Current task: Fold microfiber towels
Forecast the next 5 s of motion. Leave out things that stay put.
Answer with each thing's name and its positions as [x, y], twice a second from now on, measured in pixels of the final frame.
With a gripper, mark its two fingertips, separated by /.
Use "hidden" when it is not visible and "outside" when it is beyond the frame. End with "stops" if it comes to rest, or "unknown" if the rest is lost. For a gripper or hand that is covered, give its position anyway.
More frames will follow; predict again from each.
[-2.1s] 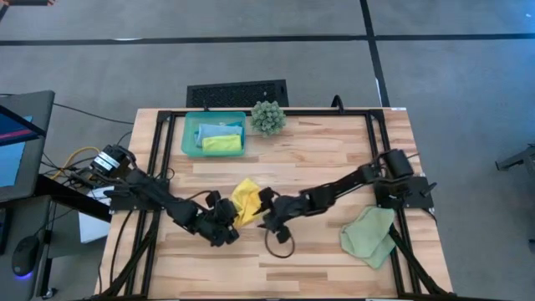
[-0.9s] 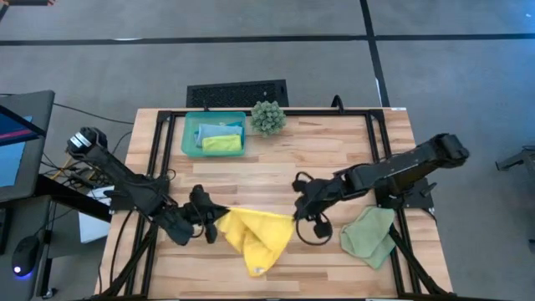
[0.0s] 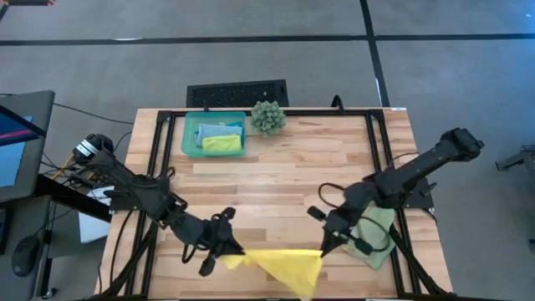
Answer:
yellow microfiber towel: [284, 268] [267, 232] [272, 209] [273, 207] [273, 207] [273, 207] [273, 208] [276, 210] [280, 209] [281, 203] [280, 201]
robot's left gripper: [244, 255]/[244, 255] [248, 196]/[248, 196] [250, 170]/[251, 176] [233, 168]/[235, 175] [242, 226]/[240, 230] [239, 240]/[235, 249] [239, 243]/[238, 246] [236, 256]/[236, 256] [244, 216]/[244, 216] [244, 190]/[244, 190] [244, 186]/[244, 186]
robot's right gripper: [322, 258]/[321, 257] [306, 200]/[307, 199] [306, 176]/[308, 172] [302, 184]/[304, 178] [308, 240]/[305, 234] [312, 245]/[309, 238] [312, 242]/[310, 238] [318, 255]/[317, 254] [314, 214]/[314, 213] [315, 193]/[316, 192] [315, 188]/[315, 188]

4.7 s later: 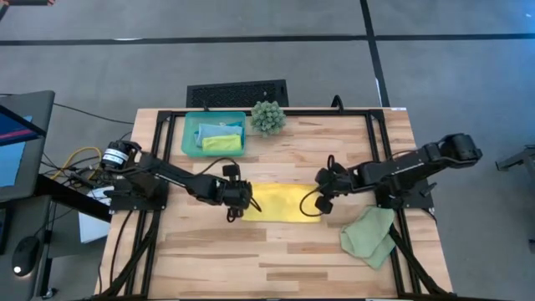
robot's left gripper: [245, 188]/[245, 188] [245, 186]/[245, 186] [240, 184]/[240, 184] [242, 180]/[243, 183] [244, 179]/[245, 183] [246, 179]/[247, 181] [247, 184]/[247, 187] [253, 186]/[253, 188] [257, 194]/[257, 197] [258, 187]/[258, 190] [259, 183]/[259, 185]
robot's right gripper: [316, 191]/[317, 190] [315, 188]/[315, 187] [312, 184]/[313, 183] [312, 177]/[315, 171] [311, 179]/[312, 176] [315, 173]/[316, 172] [311, 178]/[311, 177] [310, 181]/[311, 181] [314, 202]/[314, 202] [311, 197]/[312, 197] [321, 206]/[322, 205]

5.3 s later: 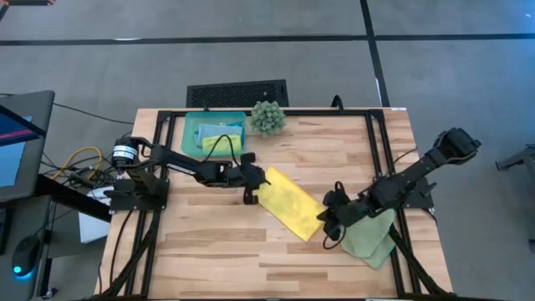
yellow microfiber towel: [291, 204] [292, 201] [293, 207] [294, 210] [294, 214] [294, 215] [293, 215] [294, 216] [295, 222] [295, 228] [294, 222]
robot's left gripper: [265, 176]/[265, 179] [263, 178]/[263, 181] [272, 192]/[272, 194] [288, 237]/[288, 239] [287, 248]/[286, 251] [285, 253]/[284, 256] [289, 241]/[289, 244] [286, 232]/[285, 235] [282, 237]/[282, 240] [282, 233]/[281, 236] [270, 220]/[270, 222]
robot's right gripper: [318, 218]/[318, 217] [313, 222]/[313, 222] [302, 229]/[302, 226] [298, 241]/[298, 234] [302, 249]/[301, 246] [300, 251]/[300, 247] [295, 260]/[292, 250] [296, 255]/[295, 250] [304, 264]/[303, 263] [302, 258]/[302, 258] [292, 228]/[292, 228]

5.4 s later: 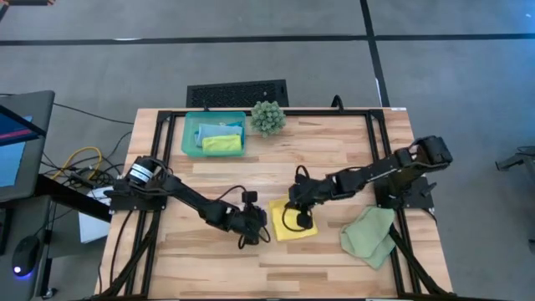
robot's left gripper: [266, 213]/[266, 216] [273, 221]/[273, 224] [276, 237]/[276, 240] [280, 242]/[279, 245] [278, 237]/[278, 240] [277, 238]/[277, 240] [275, 207]/[276, 210] [269, 204]/[270, 206] [265, 206]/[266, 208] [263, 205]/[263, 207] [260, 206]/[261, 208]
robot's right gripper: [286, 208]/[286, 208] [284, 204]/[284, 204] [284, 204]/[284, 203] [284, 205]/[284, 204] [282, 202]/[282, 201] [282, 199]/[283, 191] [293, 204]/[293, 198] [292, 204]/[292, 202] [288, 209]/[288, 205] [293, 196]/[295, 187] [278, 213]/[279, 205]

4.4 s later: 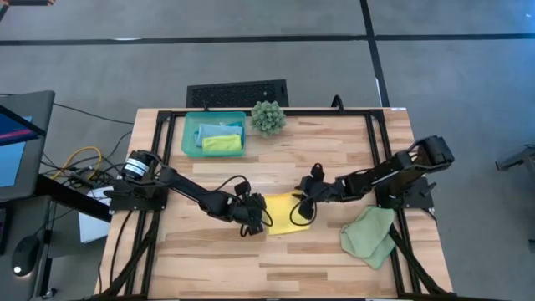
robot's right gripper: [292, 195]/[295, 188] [286, 215]/[286, 206] [267, 201]/[268, 195] [267, 202]/[267, 199] [267, 202]/[267, 201] [265, 200]/[265, 200] [266, 203]/[266, 195] [266, 201]/[266, 201] [263, 198]/[263, 198] [266, 198]/[266, 197] [268, 196]/[268, 196]

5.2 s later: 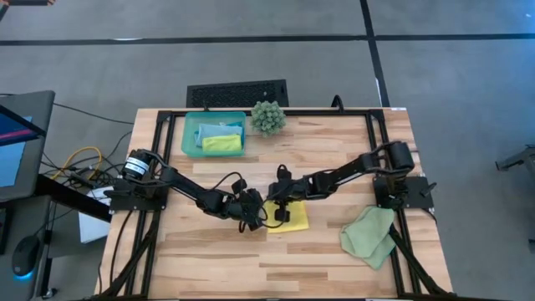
robot's left gripper: [262, 200]/[263, 202] [267, 204]/[267, 206] [270, 191]/[271, 193] [274, 187]/[275, 189] [276, 194]/[277, 197] [282, 196]/[283, 198] [283, 210]/[283, 212] [282, 212]/[283, 214] [286, 209]/[286, 212] [271, 196]/[272, 198] [279, 196]/[280, 198]
robot's right gripper: [268, 198]/[268, 197] [277, 191]/[278, 184] [300, 197]/[301, 194] [302, 197]/[302, 196] [300, 210]/[300, 207] [304, 189]/[306, 186] [302, 200]/[303, 197] [309, 185]/[311, 182] [300, 208]/[300, 205] [300, 200]/[301, 197] [295, 225]/[295, 218]

